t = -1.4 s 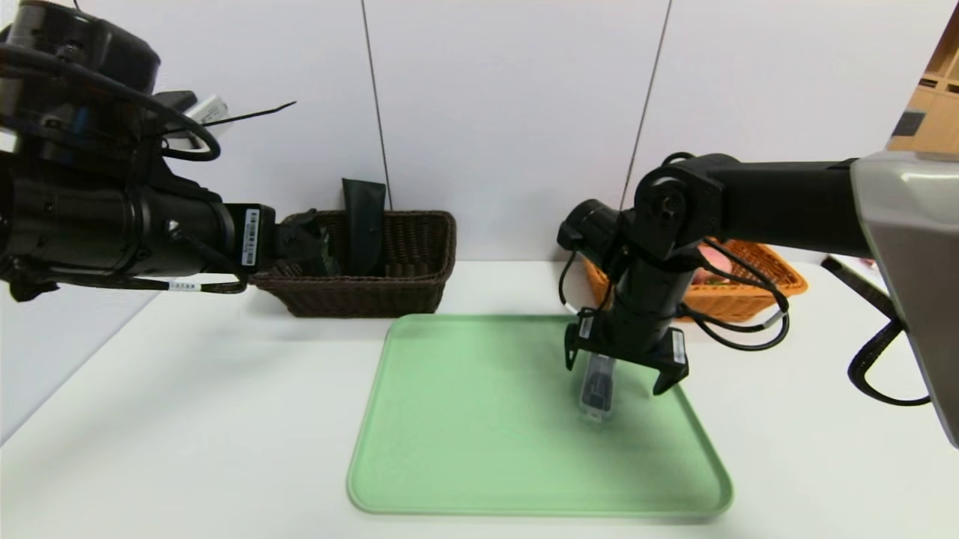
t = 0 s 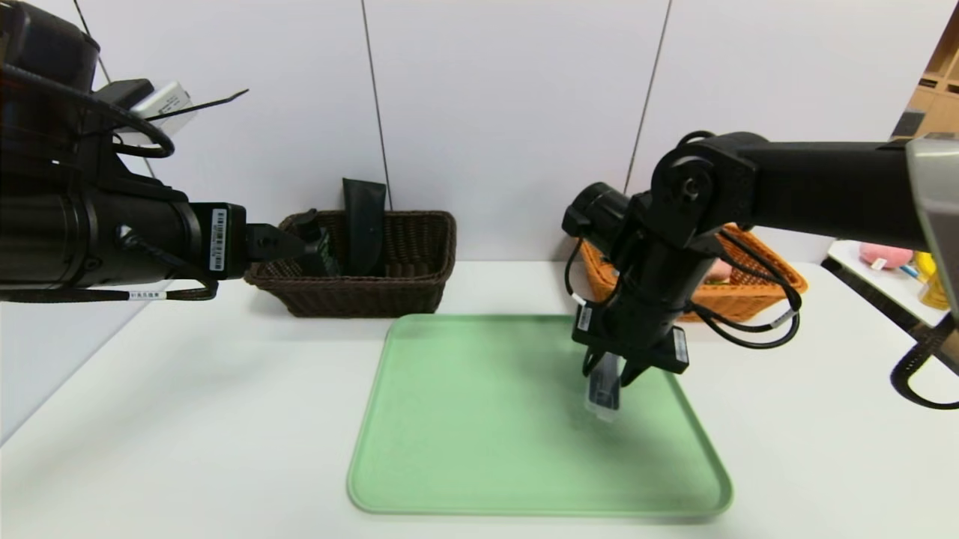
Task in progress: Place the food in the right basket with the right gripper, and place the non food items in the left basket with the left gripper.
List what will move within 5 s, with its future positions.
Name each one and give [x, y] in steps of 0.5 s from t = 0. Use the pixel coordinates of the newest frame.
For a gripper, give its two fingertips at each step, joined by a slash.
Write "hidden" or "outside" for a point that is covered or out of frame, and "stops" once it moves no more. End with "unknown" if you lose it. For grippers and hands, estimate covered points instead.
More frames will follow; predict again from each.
clear plastic case with dark contents: [604, 385] [561, 310] [487, 205] [436, 178] [412, 210] [396, 252] [394, 262] [393, 273] stops
left gripper: [306, 247]/[303, 243] [302, 253]/[299, 248] [281, 282]/[278, 278] [245, 319]/[242, 315] [214, 328]/[211, 323] [188, 323]/[185, 317] [173, 291]/[170, 285] [159, 259]/[156, 253] [148, 235]/[145, 229] outside outside
right gripper: [586, 374]/[623, 385] [543, 304]/[577, 319] [470, 206]/[488, 215] [421, 184]/[437, 188] [403, 215]/[420, 213] [402, 255]/[416, 245] [517, 270]/[527, 266] [632, 284]/[638, 286] [716, 295]/[719, 301] outside outside

